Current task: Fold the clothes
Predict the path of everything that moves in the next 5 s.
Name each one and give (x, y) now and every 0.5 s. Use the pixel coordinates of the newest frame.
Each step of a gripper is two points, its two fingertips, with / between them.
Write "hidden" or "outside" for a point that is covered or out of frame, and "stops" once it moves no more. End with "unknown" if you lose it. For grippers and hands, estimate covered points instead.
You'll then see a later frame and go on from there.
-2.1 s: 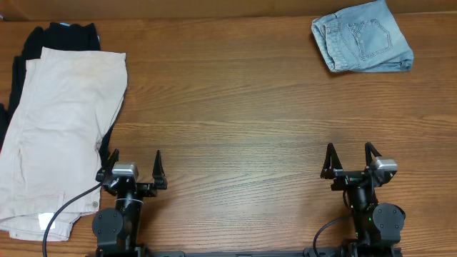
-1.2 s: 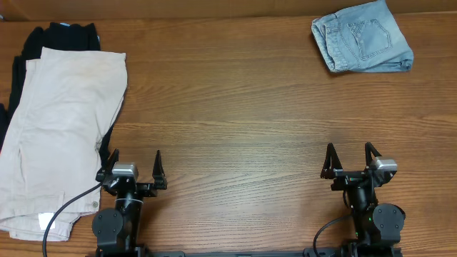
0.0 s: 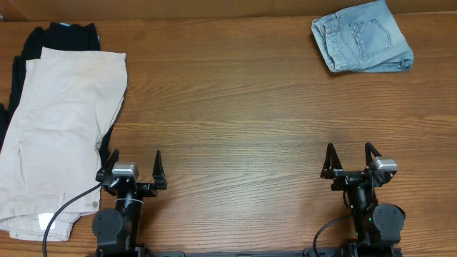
robot's left gripper: (119, 151)/(157, 152) (119, 151)/(157, 152) (119, 151)/(157, 152) (119, 151)/(157, 152) (119, 151)/(157, 151) (114, 145)/(154, 146) (99, 109)/(142, 109) (98, 52)/(141, 55) (103, 76)/(141, 75) (89, 105)/(117, 104) (98, 122)/(113, 120)
robot's right gripper: (330, 145)/(366, 144) (330, 145)/(366, 144) (330, 145)/(366, 144) (330, 145)/(366, 144) (330, 145)/(366, 144) (330, 143)/(366, 140) (338, 139)/(377, 133) (328, 92)/(363, 96) (294, 61)/(316, 62) (263, 80)/(278, 80) (247, 94)/(268, 92)

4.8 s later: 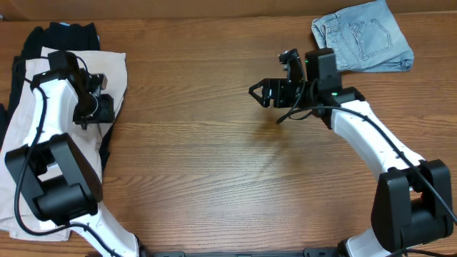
beige shorts: (56, 140) (56, 140) (56, 140) (56, 140) (61, 139) (88, 136) (105, 129) (109, 127) stops
black garment: (49, 121) (49, 121) (49, 121) (49, 121) (52, 121) (69, 121) (74, 121) stops
light blue garment: (50, 131) (50, 131) (50, 131) (50, 131) (53, 131) (68, 131) (76, 130) stops
robot's left gripper: (98, 119)/(115, 118) (96, 128)/(113, 125) (88, 131)/(114, 124) (101, 132)/(118, 127) (106, 119)/(106, 119) (154, 105)/(155, 105) (151, 82)/(177, 82) (67, 83)/(102, 76) (46, 107)/(78, 97) (60, 116)/(74, 110) (83, 105)/(83, 105)
robot's right gripper: (251, 92)/(270, 91) (247, 99)/(270, 98) (246, 100)/(270, 99) (246, 100)/(270, 99) (247, 100)/(269, 99) (261, 100)/(279, 103) (270, 93)/(289, 97) (267, 91)/(289, 95) (265, 92)/(287, 95) (268, 93)/(291, 96) (268, 90)/(291, 93)

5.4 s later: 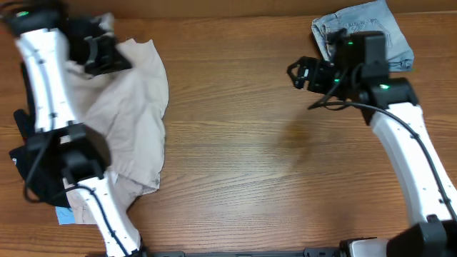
beige shorts: (112, 127) (171, 113) (207, 104) stops
black garment: (74, 121) (74, 121) (74, 121) (74, 121) (74, 121) (74, 121) (67, 121) (48, 121) stops
light blue garment: (76, 130) (76, 130) (76, 130) (76, 130) (76, 130) (76, 130) (66, 130) (41, 130) stops
robot's left gripper: (143, 64)/(143, 64) (274, 62)/(275, 63) (299, 65)/(327, 81) (153, 65)/(187, 60) (101, 100)/(101, 100) (120, 116)/(120, 116) (96, 120)/(100, 119) (54, 129)/(64, 124) (54, 123)/(86, 110) (78, 54)/(114, 43) (99, 46)/(134, 37)
robot's right gripper: (291, 72)/(318, 78) (335, 76)/(361, 90) (344, 75)/(370, 92) (334, 77)/(362, 91) (329, 78)/(357, 91) (326, 78)/(354, 92) (321, 78)/(349, 91) (307, 77)/(336, 87) (267, 76)/(296, 76) (214, 110)/(242, 102) (230, 116)/(245, 112)

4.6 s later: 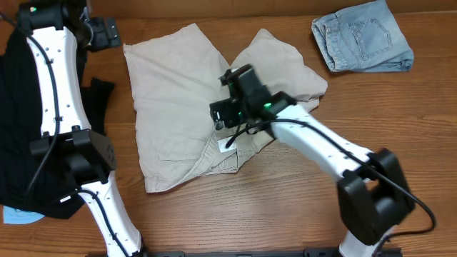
beige shorts: (207, 104) (207, 104) (209, 106) (222, 123) (235, 139) (243, 148) (243, 148) (243, 148) (243, 148) (243, 148) (228, 114)
robot's left gripper: (85, 49)/(120, 40) (99, 46)/(134, 37) (99, 47)/(134, 39) (100, 48)/(134, 40) (99, 46)/(134, 39) (133, 55)/(165, 52) (162, 77)/(190, 78) (170, 83)/(186, 85) (172, 84)/(183, 86) (177, 88)/(177, 88) (168, 24)/(170, 24)
robot's right gripper: (214, 115)/(242, 106) (234, 115)/(243, 112) (268, 129)/(268, 129) (286, 171)/(287, 171) (254, 202)/(294, 209) (273, 152)/(310, 172) (297, 93)/(333, 107) (287, 98)/(324, 107) (287, 99)/(323, 107) (286, 98)/(323, 107) (281, 91)/(316, 100)

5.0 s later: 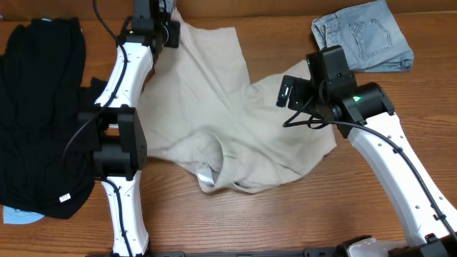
beige shorts: (228, 114) (229, 115) (230, 115) (230, 115) (230, 116) (230, 116) (230, 116) (232, 120) (236, 130) (240, 140) (240, 142)
robot's left gripper: (168, 24)/(170, 24) (157, 55)/(188, 59) (199, 71)/(199, 71) (229, 117)/(229, 117) (207, 155)/(207, 155) (205, 149)/(205, 149) (211, 111)/(211, 111) (213, 105)/(214, 105) (207, 94)/(207, 94) (169, 64)/(169, 64) (169, 66)/(169, 66)
robot's right gripper: (281, 91)/(316, 100) (289, 85)/(324, 94) (310, 90)/(344, 104) (310, 92)/(344, 105) (310, 93)/(344, 106) (315, 109)/(347, 124) (313, 135)/(334, 148) (321, 143)/(321, 143) (332, 152)/(332, 152) (342, 169)/(342, 169) (341, 144)/(344, 146)

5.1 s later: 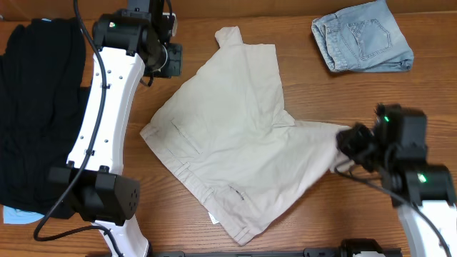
beige shorts: (239, 139) (233, 128) (236, 131) (236, 131) (233, 127) (207, 112) stops
robot's left gripper: (169, 70)/(170, 70) (173, 78)/(173, 78) (184, 95)/(188, 95) (181, 119)/(202, 119) (169, 105)/(192, 105) (147, 79)/(173, 80) (151, 46)/(182, 49) (183, 99)/(209, 101) (194, 131)/(220, 136) (193, 164)/(219, 166) (172, 157)/(204, 153)
robot's right gripper: (335, 128)/(338, 130) (283, 74)/(287, 76) (282, 68)/(302, 76) (278, 96)/(306, 100) (282, 103)/(311, 105) (288, 107)/(319, 110) (286, 107)/(317, 110) (283, 111)/(312, 116) (284, 112)/(313, 117) stops

